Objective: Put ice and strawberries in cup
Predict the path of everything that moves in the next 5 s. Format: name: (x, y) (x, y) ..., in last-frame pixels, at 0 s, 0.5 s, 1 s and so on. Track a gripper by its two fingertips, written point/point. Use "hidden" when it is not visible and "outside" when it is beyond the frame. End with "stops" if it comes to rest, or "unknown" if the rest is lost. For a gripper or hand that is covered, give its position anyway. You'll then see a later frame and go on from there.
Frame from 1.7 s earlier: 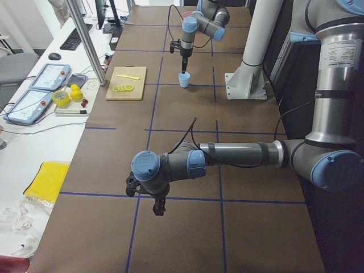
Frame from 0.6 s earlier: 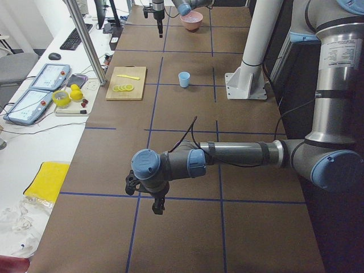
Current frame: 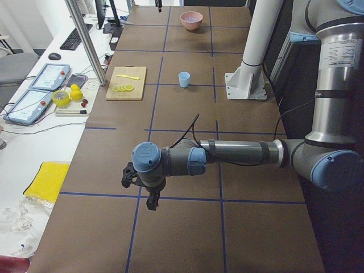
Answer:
left gripper: (151, 210)/(154, 204) (151, 210)/(154, 204) (151, 210)/(154, 204) (151, 210)/(154, 204) (152, 210)/(154, 204) (149, 206)/(151, 200) (145, 200)/(148, 195) (147, 189)/(150, 184) (153, 179)/(156, 174) (166, 172)/(168, 167) (172, 169)/(175, 164)

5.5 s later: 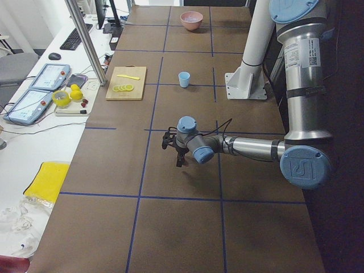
red strawberry: (182, 160) (182, 160) (182, 155) (180, 135) (179, 115) (179, 95) (181, 79) (184, 71) hidden hidden hidden
left gripper: (179, 167)/(181, 160) (180, 165)/(182, 160) (180, 157)/(182, 155) (179, 137)/(180, 135) (179, 118)/(179, 115) (179, 97)/(180, 95) (181, 81)/(181, 79) (184, 73)/(185, 71) (185, 71)/(186, 69) (185, 73)/(185, 71) (174, 87)/(173, 84)

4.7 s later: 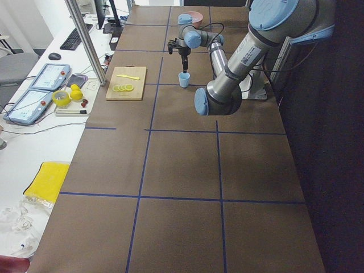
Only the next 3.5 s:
left gripper: (185, 73)/(185, 71) (168, 94)/(166, 91) (146, 128)/(142, 124) (141, 166)/(139, 162) (142, 204)/(145, 199) (144, 206)/(147, 201) (146, 208)/(149, 203) (149, 210)/(152, 205)

